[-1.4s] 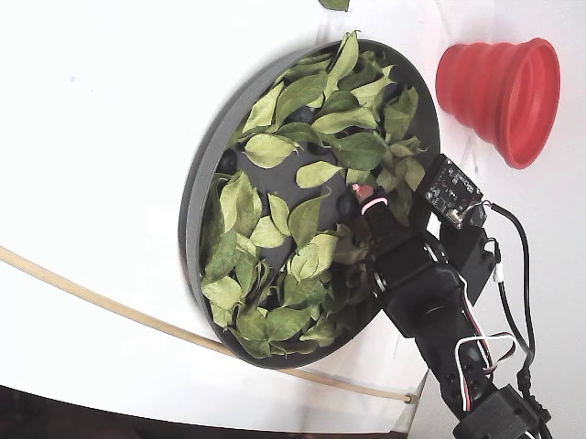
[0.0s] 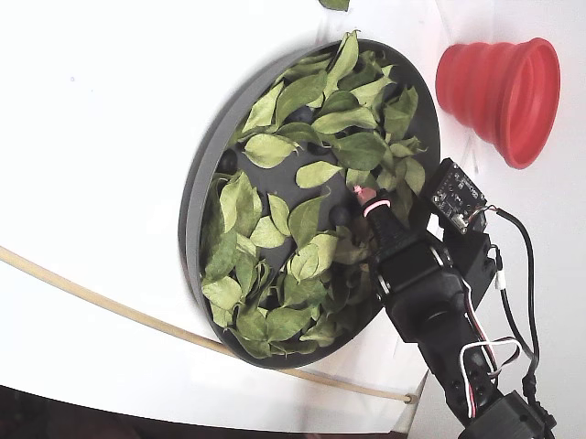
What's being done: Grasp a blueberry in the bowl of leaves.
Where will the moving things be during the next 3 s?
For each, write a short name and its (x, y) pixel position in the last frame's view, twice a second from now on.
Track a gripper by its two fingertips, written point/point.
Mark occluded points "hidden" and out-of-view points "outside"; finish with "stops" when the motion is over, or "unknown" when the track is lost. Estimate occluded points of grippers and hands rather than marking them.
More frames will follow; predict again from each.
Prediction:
gripper: (383, 218)/(376, 203) (372, 216)/(367, 201) (369, 213)/(364, 198) (361, 208)/(358, 197) (362, 208)/(361, 203) (362, 209)/(360, 206) (373, 207)/(372, 204)

